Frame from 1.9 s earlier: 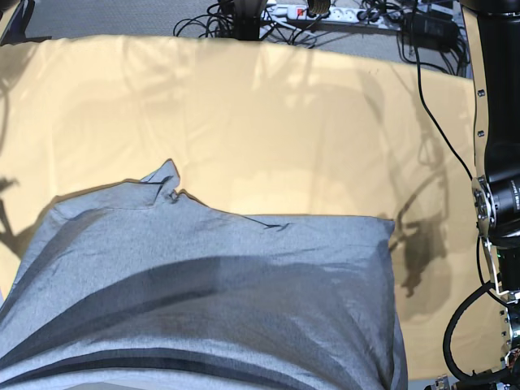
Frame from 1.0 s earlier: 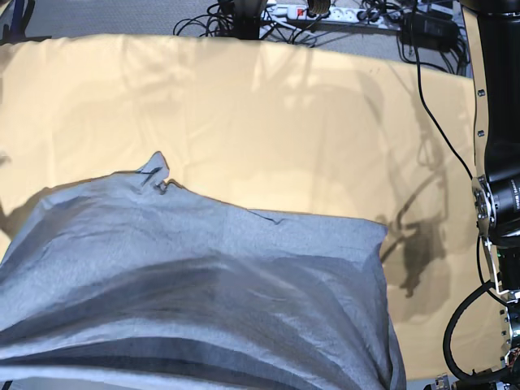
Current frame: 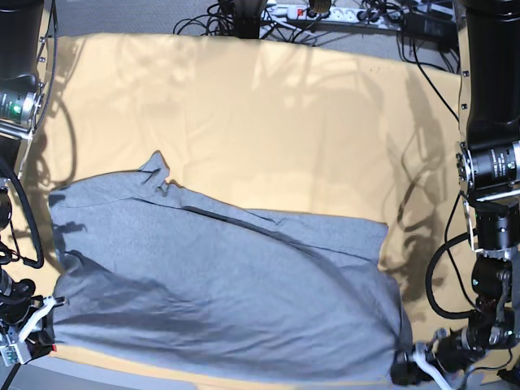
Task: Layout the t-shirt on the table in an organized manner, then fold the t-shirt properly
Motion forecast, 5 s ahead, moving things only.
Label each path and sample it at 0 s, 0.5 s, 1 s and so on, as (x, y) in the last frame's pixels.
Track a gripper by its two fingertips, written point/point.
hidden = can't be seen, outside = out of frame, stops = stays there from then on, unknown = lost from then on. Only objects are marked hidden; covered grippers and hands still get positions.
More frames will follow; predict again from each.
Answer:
grey t-shirt: (221, 281) (220, 266) stops
robot's left gripper: (404, 378)/(395, 378) (424, 369)/(394, 369) (436, 338)/(412, 336) (450, 304)/(427, 303) (450, 305)/(427, 304) (450, 304)/(427, 303) (443, 298)/(427, 298) (426, 229)/(407, 230) (403, 245)/(382, 245) (369, 246)/(352, 243) (376, 249)/(376, 248)
robot's right gripper: (56, 346)/(53, 347) (52, 370)/(23, 367) (82, 292)/(56, 294) (55, 243)/(33, 236) (64, 212)/(41, 202) (85, 218)/(63, 207) (76, 211)/(75, 210) (76, 211)/(75, 210) (77, 210)/(75, 210) (77, 210)/(76, 210) (77, 225)/(76, 224)

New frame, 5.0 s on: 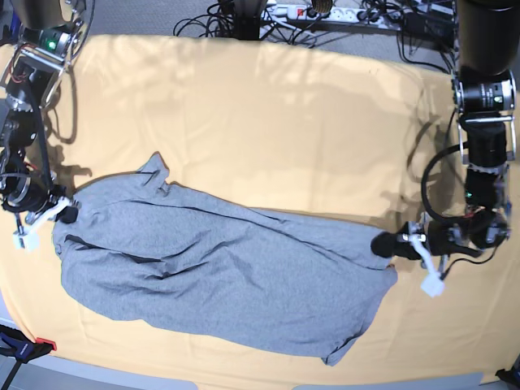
grey t-shirt: (220, 263) (221, 267) (222, 258) (222, 250) (223, 234) (221, 216) (218, 200) (217, 189) (216, 183) stops
robot's left gripper: (376, 249)/(376, 248) (408, 276)/(407, 276) (409, 288)/(409, 288) (395, 246)/(395, 245) (387, 194)/(386, 193) (386, 142)/(386, 141) (400, 121)/(399, 120) (394, 84)/(394, 83) (440, 144)/(421, 114) (471, 156)/(446, 132) (474, 151)/(448, 131)
robot's right gripper: (77, 225)/(76, 224) (77, 227)/(76, 227) (90, 235)/(88, 236) (52, 199)/(50, 200) (52, 156)/(51, 157) (59, 122)/(57, 123) (53, 103)/(51, 104) (54, 81)/(53, 82) (55, 83)/(34, 100) (41, 95)/(19, 107) (49, 92)/(26, 98)

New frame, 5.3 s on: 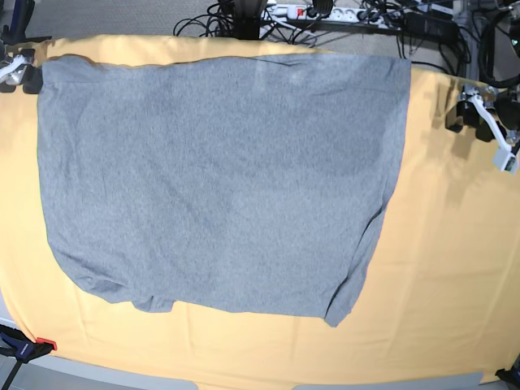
grey t-shirt: (216, 183) (216, 183) (216, 183) (216, 183) (216, 183) (223, 193) (222, 190) (220, 186) stops
robot's left gripper: (478, 137)/(450, 126) (475, 132)/(448, 123) (460, 127)/(434, 120) (449, 115)/(422, 109) (402, 99)/(401, 98) (450, 145)/(449, 145) (448, 143)/(447, 142) (464, 141)/(437, 131) (462, 123)/(432, 115) (444, 125)/(416, 113) (424, 124)/(395, 110)
robot's right gripper: (38, 97)/(15, 97) (58, 100)/(44, 101) (51, 101)/(49, 101) (53, 103)/(45, 103) (52, 103)/(44, 103) (36, 110)/(35, 110) stops

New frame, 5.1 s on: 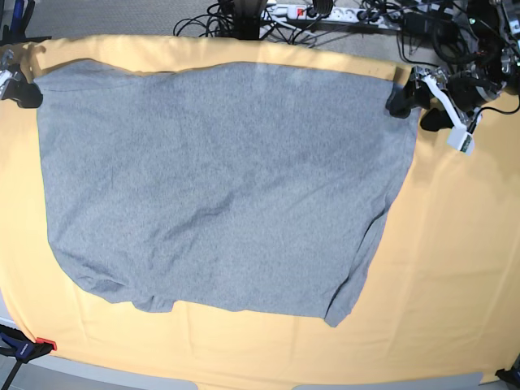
robot's left gripper: (423, 124)/(394, 110) (411, 125)/(385, 107) (430, 145)/(400, 134) (401, 148)/(371, 130) (413, 148)/(381, 135) (421, 150)/(388, 140) (411, 151)/(379, 139) (411, 136)/(381, 121) (410, 127)/(382, 111) (393, 90)/(391, 89) (422, 156)/(421, 156)

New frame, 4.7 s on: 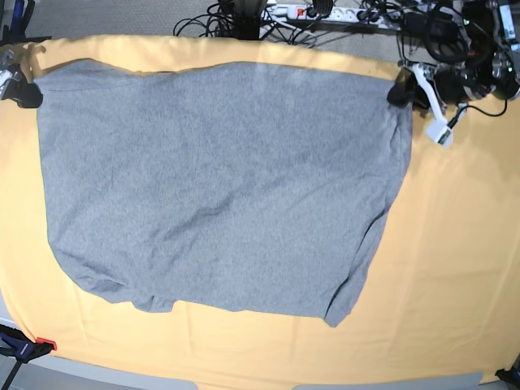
grey t-shirt: (219, 186) (217, 200) (218, 202) (218, 203) (215, 222) (215, 226) (215, 222) (214, 222) (212, 251) (211, 239) (213, 232)
robot's left gripper: (396, 101)/(395, 100) (421, 172)/(419, 172) (402, 168)/(401, 167) (436, 177)/(435, 176) (440, 241)/(438, 240) (425, 249)/(424, 248) (424, 233)/(423, 232) (426, 236)/(425, 234) (448, 273)/(446, 272) (452, 276)/(450, 276) (447, 265)/(446, 264)
robot's right gripper: (36, 110)/(35, 110) (34, 120)/(33, 120) (34, 136)/(32, 136) (30, 147)/(29, 147) (5, 198)/(4, 199) (27, 196)/(25, 197) (24, 185)/(23, 186) (19, 175)/(18, 176) outside (0, 207)/outside (4, 201)/(2, 202)

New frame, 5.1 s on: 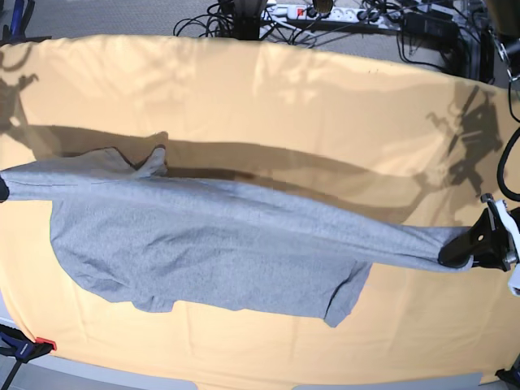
grey t-shirt: (214, 231) (216, 214) (217, 203) (218, 189) (218, 174) (217, 159) (216, 145) (218, 133) (219, 125) (219, 123) (219, 134)
robot's left gripper: (446, 261)/(445, 259) (432, 215)/(431, 213) (428, 188)/(427, 187) (437, 168)/(436, 167) (427, 123)/(426, 122) (417, 104)/(416, 102) (409, 51)/(409, 49) (422, 28)/(422, 26) (422, 14)/(422, 12) (425, 27)/(425, 25) (430, 112)/(430, 110)
robot's right gripper: (4, 202)/(2, 203) (16, 162)/(14, 164) (14, 124)/(13, 125) (16, 115)/(15, 117) (24, 77)/(23, 79) (29, 40)/(27, 41) (34, 35)/(33, 37) (36, 15)/(35, 16) (34, 11)/(33, 12) (36, 16)/(34, 18) (29, 82)/(28, 83)

